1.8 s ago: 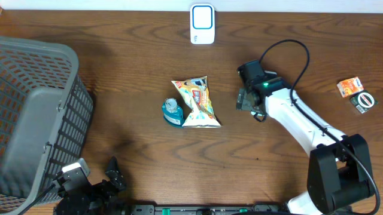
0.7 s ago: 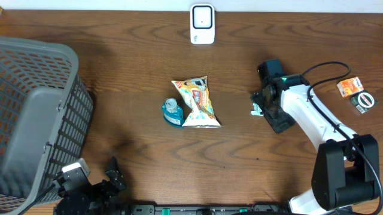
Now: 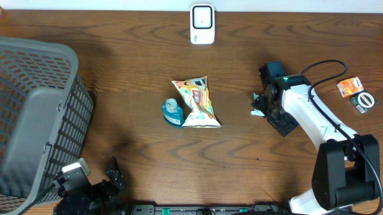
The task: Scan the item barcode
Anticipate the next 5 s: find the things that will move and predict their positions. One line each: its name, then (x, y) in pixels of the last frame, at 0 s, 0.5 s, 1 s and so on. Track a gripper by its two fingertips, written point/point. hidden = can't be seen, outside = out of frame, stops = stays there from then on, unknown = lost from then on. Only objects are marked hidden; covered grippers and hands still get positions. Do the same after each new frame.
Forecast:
light teal wipes packet: (269, 107) (269, 107) (269, 107) (269, 107) (269, 107) (269, 107) (269, 109) (270, 112) (274, 112) (278, 114) (281, 116)
robot's right gripper: (263, 109)/(283, 130) (264, 109)/(284, 130) (264, 113)/(285, 133) (269, 114)/(289, 135) (258, 104)/(277, 126) (257, 88)/(267, 105) (245, 102)/(245, 103) (260, 99)/(267, 103) (263, 90)/(271, 97) (255, 111)/(263, 115) (267, 110)/(288, 116)

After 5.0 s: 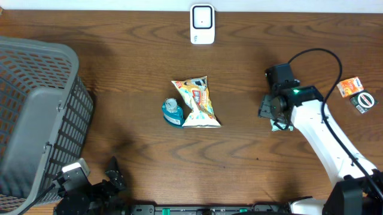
light teal wipes packet: (281, 116) (281, 116) (286, 118) (246, 110) (222, 104) (213, 87) (208, 61) (203, 35) hidden (259, 61) (306, 70)
robot's right gripper: (267, 110)/(288, 116) (270, 116)/(292, 117) (282, 123)/(284, 123) (242, 113)/(242, 113) (217, 113)/(217, 113) (215, 110)/(215, 110) (215, 84)/(215, 84) (204, 43)/(204, 43) (201, 16)/(201, 16) (231, 49)/(231, 49) (327, 71)/(327, 71)

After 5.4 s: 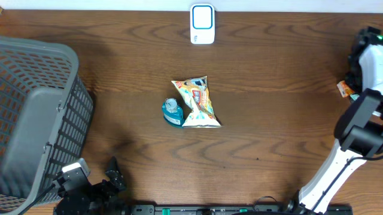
light teal wipes packet: (360, 97) hidden (346, 118) stops
colourful snack bag: (197, 103) (197, 103) (197, 103) (197, 103) (201, 102) (216, 102) (224, 83) (219, 84) (229, 92) (236, 97) (236, 98)
robot's right gripper: (369, 95)/(370, 97) (341, 87)/(357, 108) (240, 72)/(264, 88) (172, 83)/(200, 87) (194, 101)/(197, 101) (216, 99)/(216, 99) (222, 82)/(222, 82) (220, 82)/(220, 82) (243, 88)/(246, 89) (236, 96)/(259, 95) (224, 101)/(246, 101)

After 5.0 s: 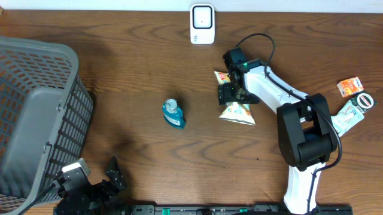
colourful snack bag: (236, 98) (234, 99) (235, 111) (230, 98) (220, 71) (205, 35) (201, 20) (239, 33) (304, 58) (336, 76) (336, 76)
robot's right gripper: (224, 101)/(246, 101) (230, 108)/(231, 108) (227, 116)/(228, 117) (218, 100)/(218, 102) (215, 71)/(216, 71) (197, 26)/(199, 26) (203, 8)/(205, 8) (227, 25)/(230, 25) (325, 62)/(328, 63) (292, 61)/(318, 76) (238, 103)/(265, 116)

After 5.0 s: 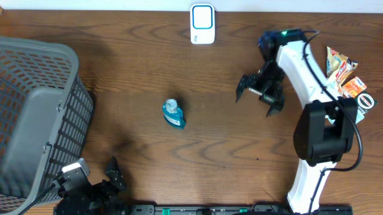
blue mouthwash bottle: (173, 113) (173, 113) (173, 113) (173, 113) hidden hidden (199, 145) (209, 124) (224, 89) (218, 45) (215, 19)
robot's right gripper: (238, 103)/(265, 116) (221, 119)/(250, 127) (193, 121)/(223, 105) (168, 119)/(192, 98) (162, 109)/(175, 97) (176, 111)/(182, 106) (191, 131)/(193, 125) (203, 111)/(209, 105) (214, 72)/(221, 68) (211, 30)/(218, 25) (198, 6)/(202, 2)

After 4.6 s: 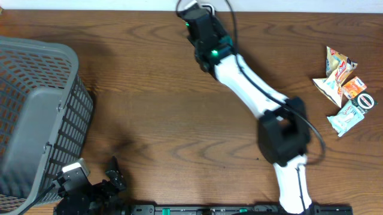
blue mouthwash bottle: (215, 36) (215, 14) (242, 26) (312, 39) (330, 52) stops
robot's right gripper: (204, 22)/(211, 18) (198, 6)/(202, 2) (234, 28)/(238, 23) (308, 42)/(311, 40) (297, 57)/(325, 52) (264, 25)/(302, 21) (260, 28)/(298, 23) (272, 9)/(320, 1) (319, 61)/(369, 60) (300, 108)/(342, 107) (291, 117)/(322, 121)

